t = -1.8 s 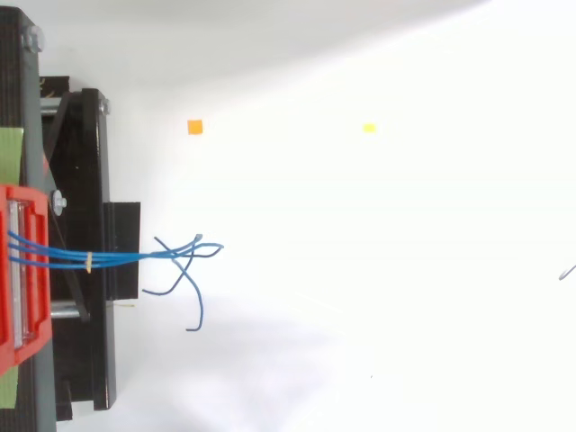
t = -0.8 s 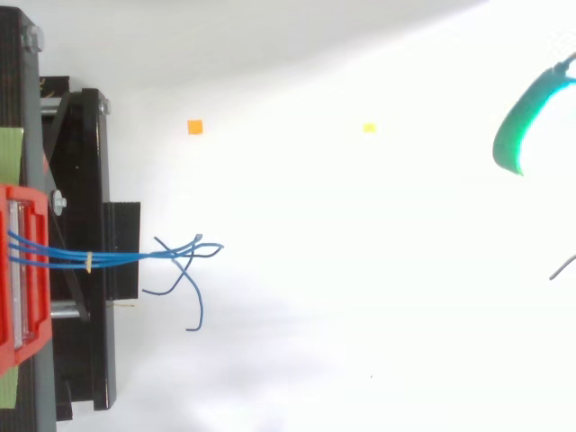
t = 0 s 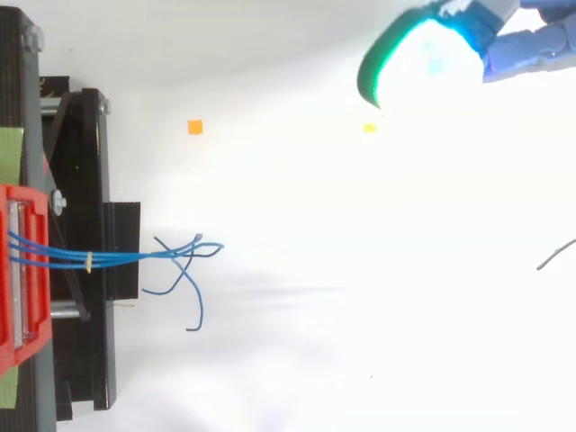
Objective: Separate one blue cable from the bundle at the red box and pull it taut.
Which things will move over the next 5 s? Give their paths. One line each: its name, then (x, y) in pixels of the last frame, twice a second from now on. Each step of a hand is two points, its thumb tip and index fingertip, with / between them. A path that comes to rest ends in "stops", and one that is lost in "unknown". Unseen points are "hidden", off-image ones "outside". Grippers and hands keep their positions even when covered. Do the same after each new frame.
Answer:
five-fingered robot hand: (574, 212)/(389, 106) (534, 195)/(372, 85) (493, 180)/(354, 71) (454, 170)/(334, 70) (417, 164)/(314, 67) (379, 179)/(283, 72) (302, 212)/(219, 114) (237, 241)/(165, 155) (219, 258)/(148, 190) (202, 274)/(131, 225) (203, 289)/(122, 245)

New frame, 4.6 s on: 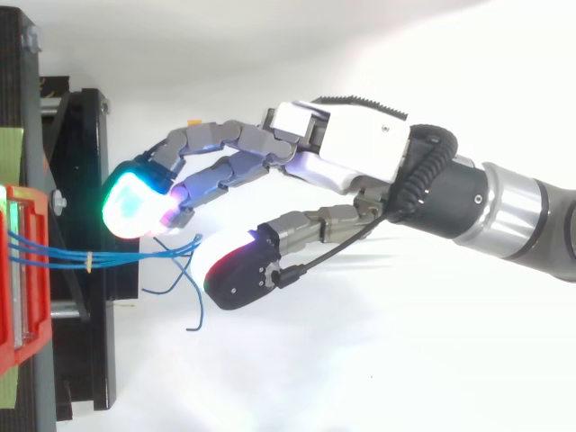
blue cable: (131, 254) (131, 254) (131, 254) (130, 255) (130, 256) (130, 257) (128, 268) (126, 281) (127, 276) stops
blue cable: (126, 257) (126, 257) (126, 257) (125, 257) (125, 257) (125, 259) (124, 270) (122, 283) (123, 279) stops
blue cable: (129, 263) (129, 263) (129, 263) (129, 263) (129, 264) (129, 265) (126, 273) (121, 287) (124, 285) stops
small yellow band: (89, 262) (89, 262) (89, 262) (89, 262) (89, 262) (89, 264) (86, 271) (86, 282) stops
five-fingered robot hand: (201, 278)/(126, 230) (203, 291)/(122, 248) (205, 301)/(118, 263) (203, 301)/(117, 267) (197, 298)/(111, 266) (184, 296)/(100, 263) (177, 309)/(94, 274) (176, 325)/(95, 291) (182, 336)/(104, 300) (180, 333)/(106, 298) (177, 332)/(106, 298)

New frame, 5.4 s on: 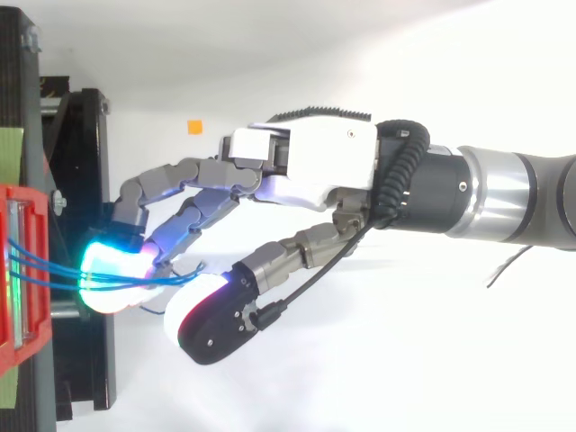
blue cable: (129, 280) (131, 280) (131, 281) (129, 281) (129, 281) (129, 281) (129, 280) (131, 279) (133, 282) (134, 290) (134, 297)
blue cable: (125, 282) (127, 283) (127, 285) (126, 285) (126, 285) (126, 285) (126, 284) (128, 283) (131, 285) (131, 293) (131, 301)
blue cable: (127, 287) (129, 288) (129, 291) (127, 292) (127, 293) (127, 293) (127, 293) (128, 292) (131, 295) (131, 302) (131, 310)
small yellow band: (90, 281) (90, 282) (91, 283) (91, 284) (91, 284) (91, 284) (91, 283) (91, 282) (91, 283) (93, 290) (96, 297)
five-fingered robot hand: (174, 337)/(104, 305) (165, 337)/(100, 309) (162, 341)/(101, 312) (163, 347)/(112, 320) (159, 347)/(109, 321) (154, 345)/(102, 320) (149, 341)/(97, 318) (145, 330)/(94, 311) (136, 326)/(92, 315) (142, 336)/(94, 321) (149, 346)/(96, 328)

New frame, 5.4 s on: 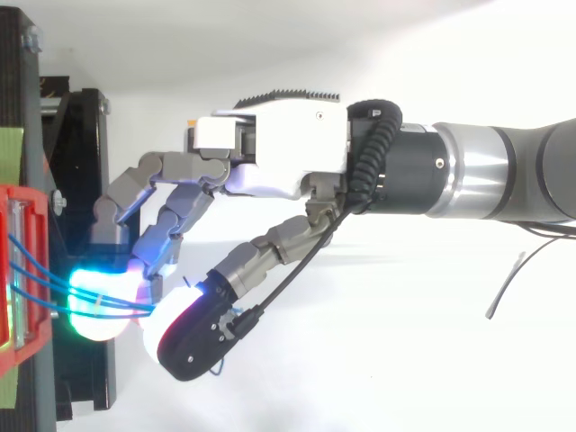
blue cable: (134, 304) (121, 300) (130, 302) (135, 291) (133, 286) (132, 282) (134, 281) (137, 280) (141, 280) (142, 281) (145, 275)
blue cable: (131, 308) (116, 303) (126, 306) (131, 298) (131, 293) (131, 291) (132, 295) (134, 297) (137, 305) stops
blue cable: (131, 316) (123, 321) (133, 322) (131, 315) (126, 322) (122, 327) (122, 329) (121, 331) (120, 335) stops
small yellow band: (98, 303) (115, 304) (108, 302) (110, 294) (121, 291) (128, 288) (126, 289) (126, 291) (128, 298) (132, 304) (134, 306)
five-fingered robot hand: (155, 355)/(97, 333) (156, 361)/(106, 341) (155, 357)/(103, 339) (146, 334)/(105, 330) (164, 338)/(120, 321) (172, 335)/(129, 313) (160, 324)/(123, 311) (168, 337)/(124, 312) (157, 334)/(128, 318) (173, 350)/(134, 318) (180, 348)/(135, 312)

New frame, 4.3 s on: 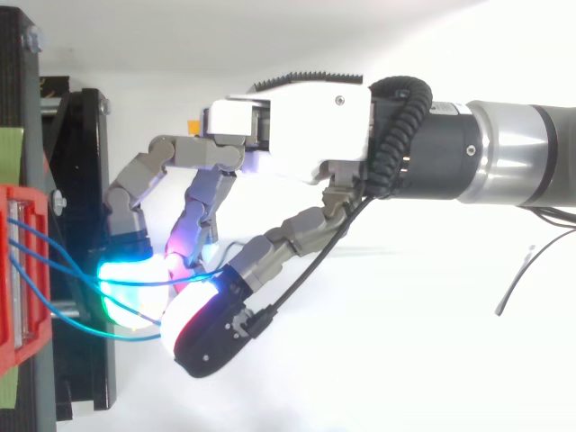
blue cable: (141, 283) (144, 276) (147, 274) (147, 276) (151, 278) (160, 278) (155, 282) (151, 280) (149, 278) (154, 277) (161, 280)
blue cable: (134, 311) (136, 305) (138, 309) (137, 312) (136, 320) (136, 323) (137, 319) (137, 312) (139, 308) (146, 301) (153, 303)
small yellow band: (131, 304) (133, 305) (134, 309) (129, 312) (118, 319) (109, 319) (113, 319) (122, 312) (128, 308) (142, 305) (146, 308)
five-fingered robot hand: (171, 351)/(134, 320) (177, 348)/(135, 313) (182, 348)/(135, 311) (167, 339)/(129, 313) (181, 357)/(120, 315) (158, 338)/(110, 315) (148, 330)/(114, 321) (141, 313)/(126, 319) (146, 310)/(136, 314) (167, 313)/(159, 307) (182, 321)/(173, 310)

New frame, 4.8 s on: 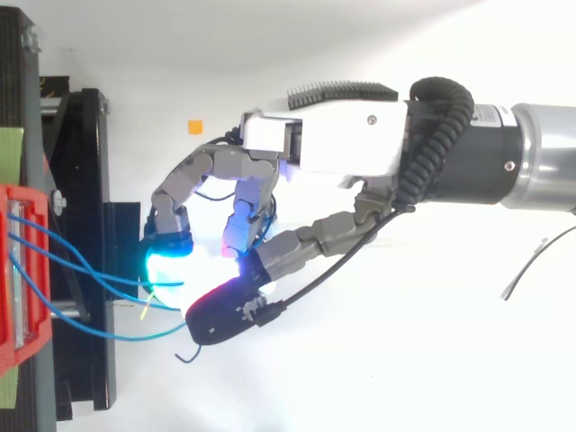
blue cable: (162, 277) (159, 287) (155, 296) (153, 302) (153, 301) (154, 300) (161, 297) (171, 292) (181, 290) (190, 288) (201, 287)
blue cable: (155, 300) (150, 309) (144, 318) (142, 325) (143, 325) (146, 322) (154, 312) (167, 297) (178, 290) (183, 287) (189, 285)
small yellow band: (148, 305) (142, 315) (137, 324) (133, 330) (127, 329) (126, 324) (148, 318) (181, 312) (209, 308) (215, 305) (225, 304)
five-fingered robot hand: (184, 318)/(176, 307) (178, 328)/(167, 316) (172, 338)/(157, 326) (166, 340)/(151, 331) (160, 335)/(146, 330) (158, 334)/(144, 329) (179, 331)/(167, 327) (212, 327)/(204, 322) (241, 326)/(234, 320) (249, 320)/(242, 314) (263, 318)/(253, 310)

